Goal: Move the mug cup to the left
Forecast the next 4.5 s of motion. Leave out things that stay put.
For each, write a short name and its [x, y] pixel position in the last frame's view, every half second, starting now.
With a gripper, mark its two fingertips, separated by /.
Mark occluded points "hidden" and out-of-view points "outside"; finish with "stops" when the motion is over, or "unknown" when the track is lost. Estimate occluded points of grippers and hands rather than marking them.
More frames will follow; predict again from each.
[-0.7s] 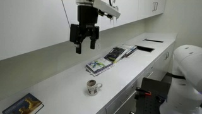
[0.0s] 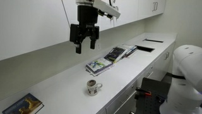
white patterned mug: [93, 88] [93, 88] [93, 88] [93, 88] [93, 88] [94, 88] [93, 89] [85, 95] [79, 100] [79, 102]
gripper: [91, 49]/[78, 53] [92, 47]/[80, 49] [103, 62]/[95, 66] [101, 72]/[94, 77] [101, 73]/[94, 78] [99, 80]/[95, 83] [97, 82]/[96, 82] [90, 82]/[89, 83] [83, 94]/[82, 95] [84, 95]/[83, 96]

